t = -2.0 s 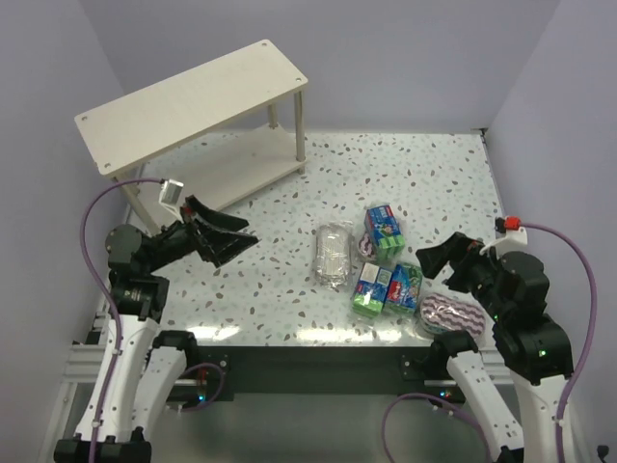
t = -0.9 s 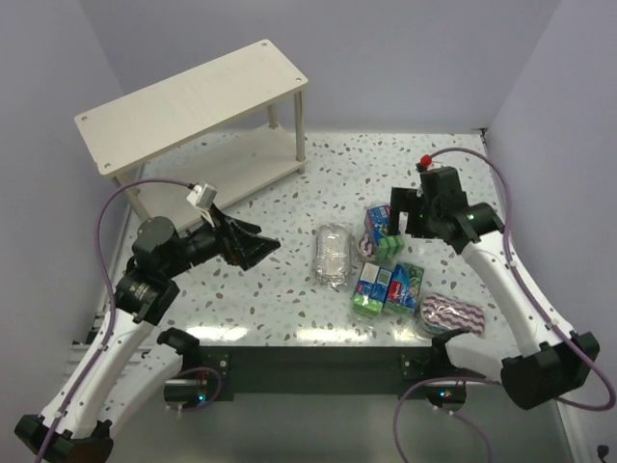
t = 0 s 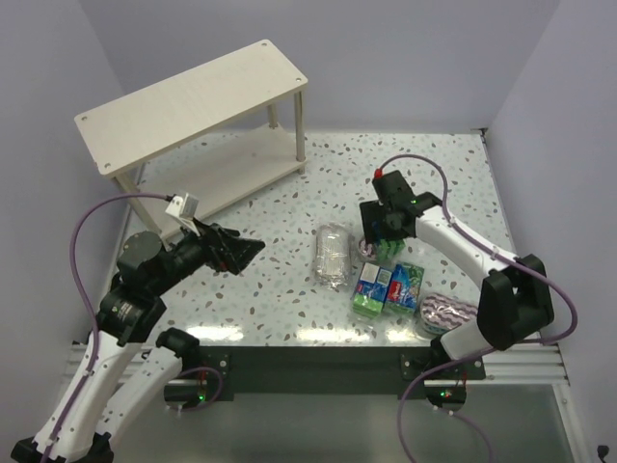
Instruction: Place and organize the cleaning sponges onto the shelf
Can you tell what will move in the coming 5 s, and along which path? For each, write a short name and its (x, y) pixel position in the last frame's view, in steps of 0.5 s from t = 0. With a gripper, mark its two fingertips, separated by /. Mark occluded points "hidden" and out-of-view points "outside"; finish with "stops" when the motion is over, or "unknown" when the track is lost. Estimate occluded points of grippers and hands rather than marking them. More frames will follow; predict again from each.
green sponge pack with blue label: (384, 231) (378, 223) (342, 231) (341, 220) (343, 224) (343, 226) (344, 231) (347, 231) (327, 238) (225, 307) (224, 309)
robot's left gripper: (240, 231)/(263, 241) (246, 240)/(268, 249) (284, 250)/(294, 259) (317, 260)/(333, 264) (317, 241)/(333, 238) (326, 243)/(335, 241) (323, 244)/(337, 242) (333, 243)/(334, 243) (305, 231)/(306, 231) (255, 182)/(255, 182) (233, 247)/(260, 244)
robot's right gripper: (373, 239)/(404, 233) (369, 229)/(385, 229) (335, 235)/(343, 243) (335, 222)/(339, 231) (338, 227)/(341, 237) (338, 228)/(341, 238) (338, 235)/(345, 244) (338, 233)/(347, 245) (342, 221)/(355, 237) (349, 222)/(364, 238) (329, 266)/(353, 269)

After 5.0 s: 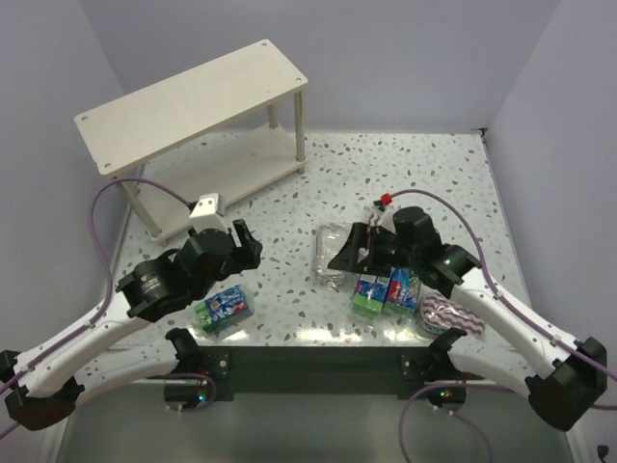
green sponge pack with blue label: (224, 309) (224, 309) (224, 309) (224, 309) (260, 274) (298, 252) (315, 253) (313, 253) (311, 250) (302, 235) (270, 181)
robot's left gripper: (233, 247)/(260, 244) (194, 263)/(229, 250) (176, 271)/(205, 254) (177, 273)/(205, 256) (196, 267)/(227, 257) (257, 262)/(287, 272) (272, 259)/(298, 281) (286, 258)/(298, 270) (292, 265)/(292, 265) (284, 261)/(284, 261) (266, 214)/(266, 214)
robot's right gripper: (329, 266)/(353, 269) (255, 324)/(282, 301) (234, 312)/(263, 289) (233, 296)/(251, 286) (276, 269)/(276, 269) (329, 241)/(329, 241) (339, 237)/(339, 237) (336, 238)/(336, 238) (335, 237)/(336, 239) (335, 223)/(352, 244) (365, 225)/(390, 241)

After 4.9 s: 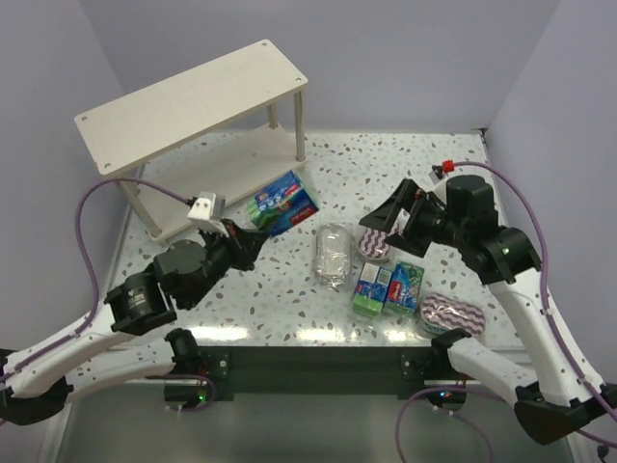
green sponge pack with blue label: (282, 204) (215, 82) (162, 74) (116, 93) (112, 110) (116, 121) (117, 127) stops
robot's left gripper: (267, 231)/(267, 231) (218, 115)/(218, 115) (159, 103)/(159, 103) (132, 121)/(132, 121) (132, 137)/(132, 137) (132, 139)/(131, 139) (134, 149)/(124, 127) (135, 136)/(124, 108) (200, 188)/(208, 183) (239, 238)/(250, 241) (242, 245)/(255, 248)
robot's right gripper: (363, 221)/(386, 238) (369, 244)/(394, 257) (374, 256)/(399, 266) (373, 265)/(399, 272) (375, 268)/(401, 275) (374, 268)/(400, 275) (374, 268)/(400, 274) (374, 267)/(400, 274) (375, 272)/(404, 281) (362, 298)/(387, 306) (371, 298)/(377, 303)

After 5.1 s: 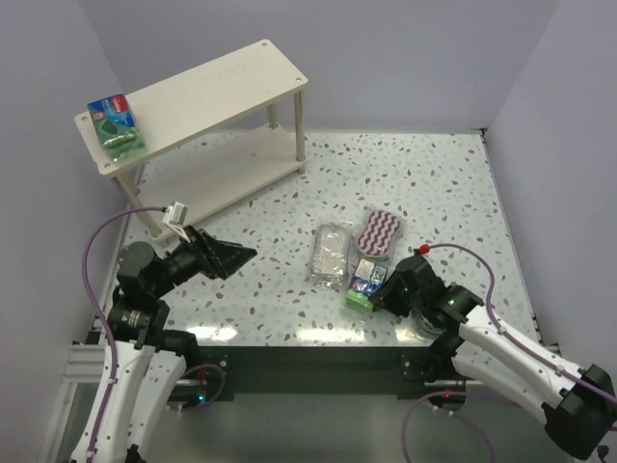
green sponge pack with barcode label: (365, 286) (362, 284) (354, 281) (355, 282) (356, 282) (359, 287) (358, 269) (305, 164) (218, 92) (188, 101) (183, 98)
robot's left gripper: (242, 245)/(255, 249) (251, 261)/(264, 262) (289, 299)/(309, 301) (318, 283)/(341, 283) (331, 278)/(346, 277) (343, 285)/(343, 285) (339, 279)/(339, 279) (299, 176)/(299, 176) (188, 73)/(188, 73) (172, 100)/(172, 100) (168, 96)/(168, 96)
robot's right gripper: (371, 298)/(375, 301) (363, 297)/(366, 300) (352, 293)/(357, 297) (349, 292)/(362, 301) (354, 295)/(367, 304) (357, 299)/(370, 308) (363, 294)/(377, 302) stops

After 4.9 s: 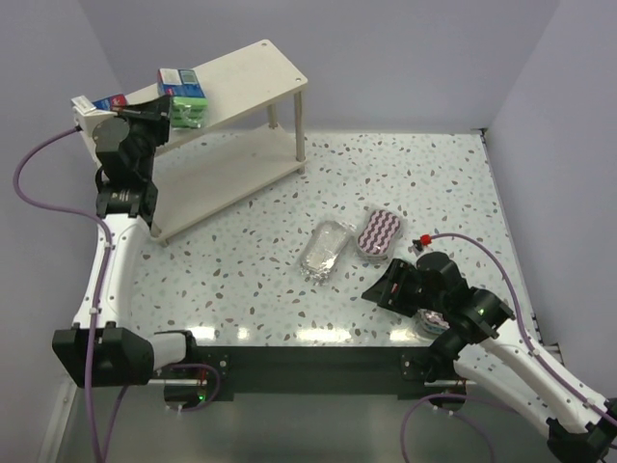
green sponge pack with blue label: hidden (402, 287) (402, 287) (402, 287) (401, 287) (386, 282) (378, 283) (375, 285) (375, 286) (371, 271) (345, 132)
robot's left gripper: (167, 96)/(167, 96) (170, 99)/(170, 87) (170, 97)/(172, 74) (259, 178)/(268, 178) (305, 262)/(319, 267) (314, 276)/(335, 281) (342, 277)/(364, 283) (343, 276)/(362, 280) (359, 280)/(361, 281) (363, 278)/(363, 278) (355, 174)/(355, 174)
robot's right gripper: (363, 295)/(378, 302) (362, 294)/(378, 302) (363, 294)/(384, 304) (404, 281)/(431, 300) (407, 290)/(421, 301) (395, 286)/(400, 290) (377, 290)/(383, 295) (372, 295)/(378, 299) (371, 294)/(382, 302) (388, 272)/(408, 288) (399, 273)/(421, 289)

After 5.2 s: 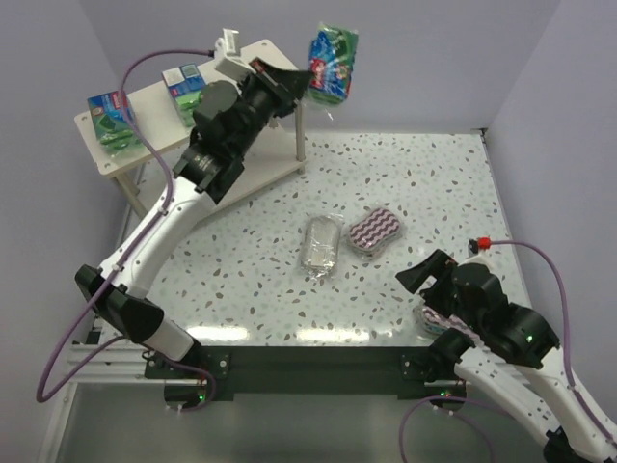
green sponge pack with blue label: (333, 65) (271, 37) (261, 54) (257, 63) stops
silver sponge pack: (321, 245) (321, 245) (321, 245) (321, 245) (321, 245) (321, 245) (321, 245) (320, 245) (318, 246) (331, 264) (334, 270)
robot's left gripper: (310, 71)/(310, 71) (257, 40)/(257, 40) (247, 53)/(247, 53) (241, 67)/(246, 45) (241, 54)/(252, 21) (295, 155)/(313, 154) (269, 241)/(294, 244) (252, 243)/(279, 244) (255, 266)/(283, 266) (275, 293)/(299, 290) (299, 289)/(322, 288)
robot's right gripper: (399, 274)/(421, 289) (397, 276)/(420, 290) (395, 280)/(417, 294) (392, 280)/(416, 294) (392, 280)/(416, 294) (366, 291)/(391, 299) (335, 262)/(359, 267) (318, 251)/(343, 257) (324, 252)/(329, 254) (336, 280)/(341, 283) (340, 284)/(348, 289)

